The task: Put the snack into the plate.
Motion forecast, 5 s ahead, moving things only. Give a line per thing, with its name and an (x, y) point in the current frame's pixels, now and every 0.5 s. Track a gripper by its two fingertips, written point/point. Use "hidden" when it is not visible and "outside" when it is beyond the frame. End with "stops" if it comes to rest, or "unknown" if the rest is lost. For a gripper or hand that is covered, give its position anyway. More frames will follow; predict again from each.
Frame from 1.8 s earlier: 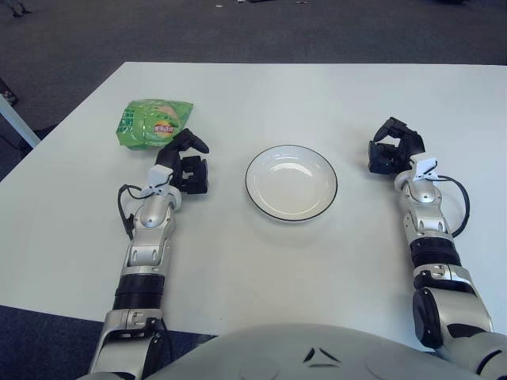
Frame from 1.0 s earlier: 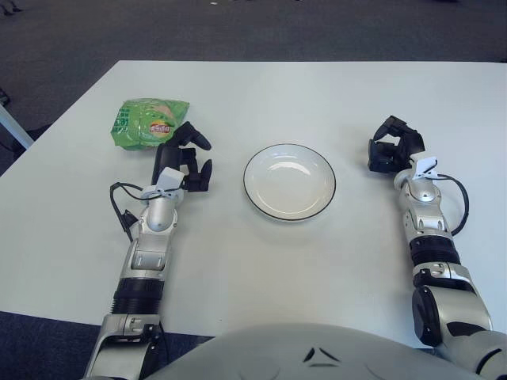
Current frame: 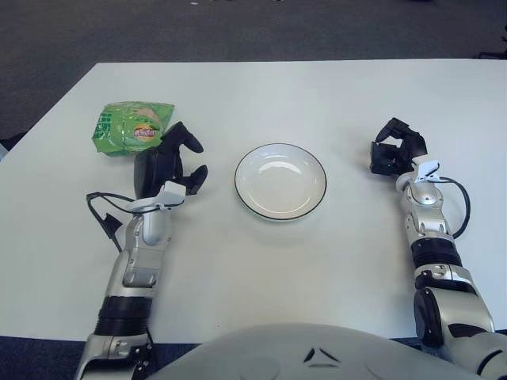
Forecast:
green bag of chips: (131, 127) (139, 124) (141, 124) (142, 123) (142, 123) (142, 123) (144, 122) (150, 119) (147, 119) (138, 121) (134, 125)
left gripper: (206, 165)/(202, 151) (185, 174)/(178, 157) (170, 163)/(160, 127) (154, 152)/(141, 97) (152, 149)/(139, 82) (153, 149)/(145, 80) (157, 154)/(158, 90) (167, 158)/(169, 100) (169, 156)/(167, 108) (160, 149)/(157, 113) (153, 142)/(158, 116)

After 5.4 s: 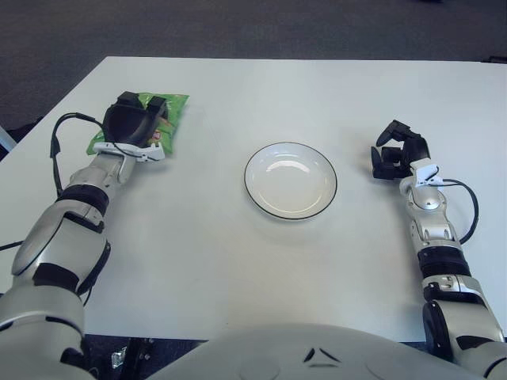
green bag of chips: (138, 124) (165, 122) (192, 120) (219, 117) (235, 121) (237, 138) stops
left gripper: (156, 138)/(165, 114) (177, 130)/(189, 106) (198, 123)/(212, 97) (219, 116)/(236, 89) (253, 125)/(269, 105) (260, 124)/(280, 107) (255, 127)/(272, 109) (236, 136)/(249, 119) (224, 152)/(242, 119) (224, 158)/(244, 115) (231, 160)/(251, 112)

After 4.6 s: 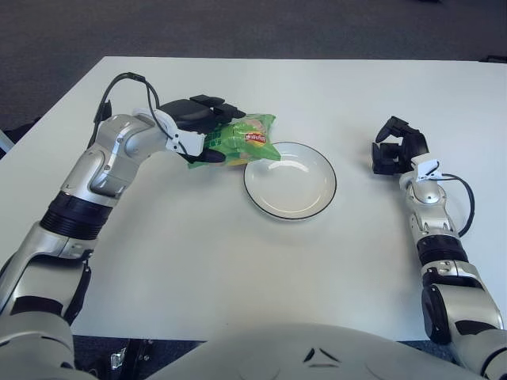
green bag of chips: (236, 140) (240, 139) (250, 133) (257, 127) (256, 121) (252, 120) (250, 120) (248, 120) (247, 121) (246, 121) (245, 117)
white plate with dark rim: (290, 180) (290, 180) (291, 181) (291, 180) (288, 183) (288, 189) (292, 196) (296, 202) (298, 199) (298, 194) (295, 193)
left gripper: (225, 158)/(245, 115) (232, 161)/(253, 111) (246, 165)/(259, 113) (257, 161)/(262, 109) (258, 152)/(258, 109) (253, 149)/(254, 111) (249, 147)/(251, 111) (244, 146)/(249, 111) (238, 144)/(246, 110) (233, 141)/(242, 109) (231, 133)/(239, 103)

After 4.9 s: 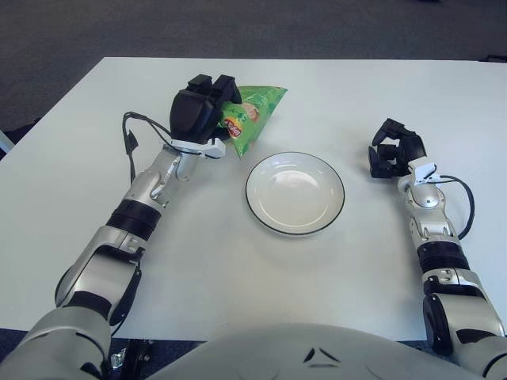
green bag of chips: (244, 116) (247, 120) (250, 123) (254, 131) (255, 134) (260, 136) (271, 141) (280, 148) (287, 157) (293, 166) (299, 174)
white plate with dark rim: (295, 193) (295, 195) (296, 197) (296, 197) (296, 197) (296, 197) (296, 197) (296, 197) (296, 197) (299, 196) (305, 191)
left gripper: (230, 134)/(238, 103) (234, 131)/(243, 102) (238, 129)/(248, 101) (242, 133)/(254, 107) (243, 135)/(255, 109) (248, 137)/(260, 111) (255, 141)/(269, 116) (264, 149)/(279, 126) (273, 161)/(290, 141) (279, 175)/(297, 157) (282, 192)/(300, 175)

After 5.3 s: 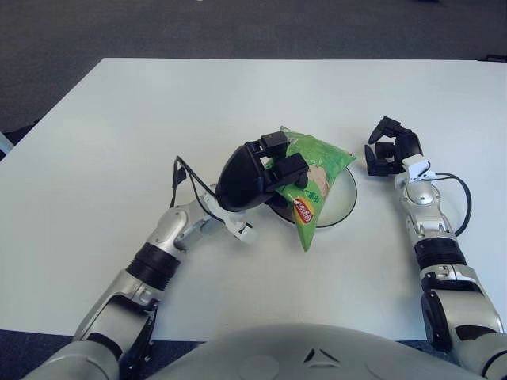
left gripper: (285, 204)/(303, 187) (270, 226)/(301, 189) (253, 245)/(306, 188) (239, 244)/(303, 173) (232, 236)/(295, 152) (217, 212)/(274, 122) (201, 188)/(252, 93) (186, 169)/(194, 95) (172, 151)/(167, 100) (163, 138)/(163, 107) (172, 141)/(173, 121)

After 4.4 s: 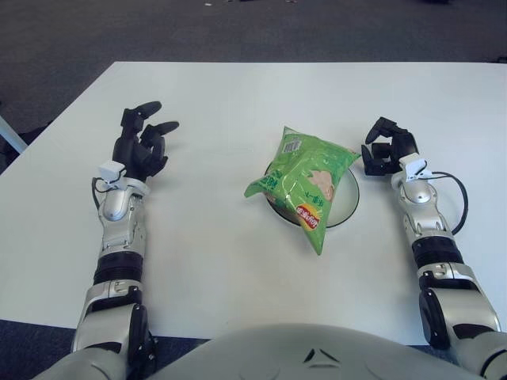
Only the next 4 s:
left gripper: (161, 138)/(161, 104) (170, 140)/(171, 118) (179, 142)/(182, 132) (192, 153)/(197, 147) (198, 161)/(202, 155) (199, 164)/(204, 159) (198, 163)/(202, 158) (186, 158)/(190, 152) (181, 155)/(184, 148)
right gripper: (364, 145)/(366, 143) (365, 146)/(368, 144) (367, 146)/(370, 144) (373, 143)/(377, 141) (385, 137)/(389, 138) (392, 134)/(395, 136) (387, 135)/(390, 136) (379, 139)/(381, 138) (375, 143)/(377, 141)

